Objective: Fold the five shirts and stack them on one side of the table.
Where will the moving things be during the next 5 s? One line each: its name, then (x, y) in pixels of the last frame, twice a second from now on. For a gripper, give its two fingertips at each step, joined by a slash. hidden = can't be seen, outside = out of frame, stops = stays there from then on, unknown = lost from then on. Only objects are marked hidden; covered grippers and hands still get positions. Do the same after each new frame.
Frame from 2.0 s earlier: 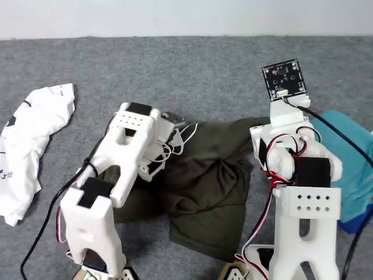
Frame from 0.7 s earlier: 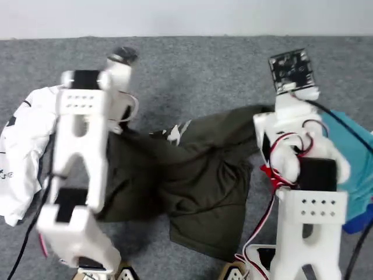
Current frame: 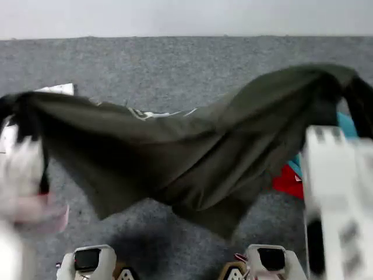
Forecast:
dark olive green T-shirt: (191, 149) (192, 184) (174, 155) (171, 158) (170, 159) (171, 156) (170, 152) (166, 149) stops
left gripper: (5, 102)/(12, 100) (5, 111)/(12, 108) (84, 90)/(90, 89) (74, 79)/(94, 67) (101, 127)/(126, 123) (120, 143)/(139, 144) (116, 126)/(126, 127) (83, 105)/(90, 105) (59, 101)/(76, 97) (73, 154)/(97, 152) (74, 179)/(91, 177)
right gripper: (338, 83)/(346, 80) (345, 104)/(353, 101) (263, 75)/(269, 74) (251, 79)/(267, 79) (237, 115)/(255, 114) (223, 162)/(236, 156) (215, 202)/(220, 189) (217, 207)/(222, 194) (218, 209)/(223, 196) (214, 192)/(228, 181) (213, 192)/(228, 181)

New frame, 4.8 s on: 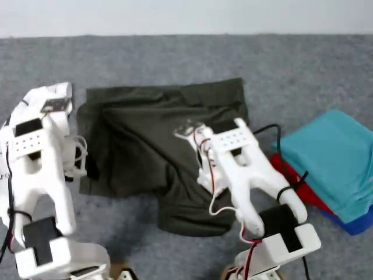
dark olive green T-shirt: (166, 149) (166, 149) (165, 148) (164, 148) (164, 148) (164, 147) (163, 144) (164, 138) (165, 131) (157, 137) (157, 137)
left gripper: (70, 180)/(96, 176) (80, 178)/(85, 177) (75, 158)/(80, 157) (74, 153)/(79, 152) (75, 158)/(80, 157) (76, 159)/(80, 157) (76, 159)/(80, 157) (68, 138)/(73, 138) (58, 113)/(64, 113) (85, 140)/(97, 143) (85, 155)/(104, 153)
right gripper: (213, 192)/(228, 181) (213, 192)/(228, 181) (219, 199)/(228, 183) (216, 209)/(225, 191) (207, 221)/(218, 205) (202, 218)/(207, 213) (199, 195)/(202, 190) (242, 145)/(247, 142) (297, 89)/(304, 87) (221, 156)/(239, 146) (191, 175)/(210, 162)

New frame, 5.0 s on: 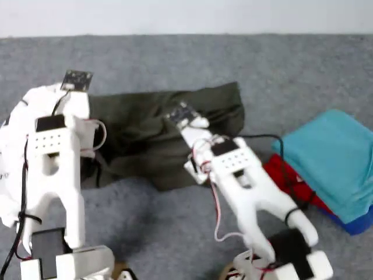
dark olive green T-shirt: (157, 137) (157, 137) (156, 131) (157, 129) (163, 137) (166, 146) (167, 147) (167, 148) (168, 148) (169, 147) (172, 140)
left gripper: (85, 155)/(104, 153) (85, 155)/(104, 153) (83, 146)/(101, 145) (76, 131)/(91, 130) (79, 135)/(95, 135) (98, 148)/(120, 148) (101, 158)/(127, 157) (102, 181)/(125, 183) (110, 180)/(125, 181) (119, 179)/(126, 180) (110, 143)/(115, 144)
right gripper: (191, 175)/(210, 162) (196, 174)/(201, 170) (216, 140)/(221, 136) (237, 119)/(242, 116) (248, 114)/(254, 111) (244, 121)/(250, 119) stops

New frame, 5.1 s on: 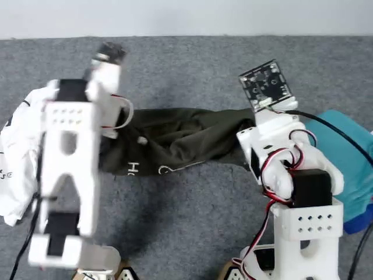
dark olive green T-shirt: (173, 139) (182, 124) (183, 150) (180, 182) (164, 144) (160, 125) (160, 125) (162, 137) (163, 148) (164, 157) (165, 166)
left gripper: (107, 134)/(112, 135) (58, 107)/(64, 106) (4, 110)/(10, 108) (2, 130)/(7, 128) (29, 83)/(35, 81) (45, 60)/(51, 59) (49, 64)/(55, 63) (56, 88)/(61, 86) (57, 112)/(63, 112) (51, 139)/(59, 140) (44, 166)/(56, 168)
right gripper: (246, 123)/(251, 121) (284, 101)/(291, 99) (340, 106)/(350, 104) (330, 113)/(338, 111) (269, 59)/(276, 58) (242, 37)/(248, 36) (237, 46)/(243, 45) (237, 77)/(242, 75) (238, 108)/(243, 106) (242, 140)/(248, 137) (246, 172)/(252, 169)

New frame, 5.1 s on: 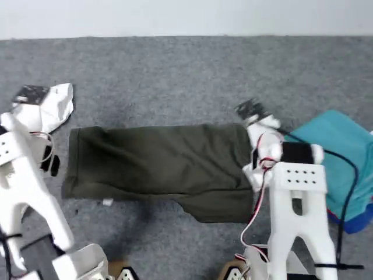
dark olive green T-shirt: (165, 168) (164, 169) (163, 169) (164, 167) (166, 164) (165, 161) (164, 159) (163, 156) stops
left gripper: (43, 171)/(55, 174) (62, 153)/(76, 153) (80, 135)/(98, 132) (87, 141)/(98, 138) (93, 146)/(99, 145) (92, 147)/(103, 145) (91, 147)/(106, 145) (90, 148)/(110, 146) (87, 161)/(106, 161) (84, 173)/(101, 175) (82, 181)/(99, 184)
right gripper: (247, 178)/(253, 175) (234, 161)/(244, 155) (220, 143)/(235, 134) (227, 134)/(237, 128) (234, 124)/(239, 121) (237, 144)/(243, 137) (239, 163)/(247, 153) (241, 183)/(252, 169) (232, 196)/(240, 186) (223, 209)/(228, 202) (214, 200)/(217, 196)

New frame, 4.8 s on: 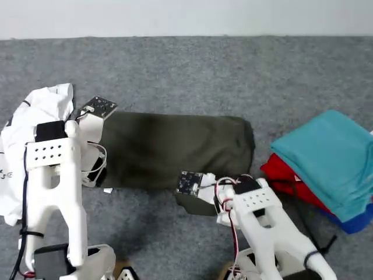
dark olive green T-shirt: (163, 155) (161, 151) (160, 149) (160, 149) (160, 149) (160, 149) (160, 149) (170, 149) (190, 149) (206, 148) (212, 148)
left gripper: (82, 181)/(99, 184) (82, 181)/(99, 184) (82, 181)/(99, 185) (81, 176)/(99, 177) (73, 162)/(94, 161) (71, 156)/(90, 154) (84, 149)/(92, 148) (106, 141)/(111, 140) (154, 126)/(158, 127) (218, 136)/(222, 138) (234, 130)/(244, 137)
right gripper: (218, 217)/(221, 212) (207, 175)/(211, 171) (203, 151)/(207, 146) (214, 134)/(226, 123) (225, 125)/(241, 115) (229, 132)/(245, 121) (229, 138)/(244, 127) (246, 135)/(261, 126) (275, 133)/(291, 125) (284, 135)/(301, 128) (294, 136)/(311, 131)

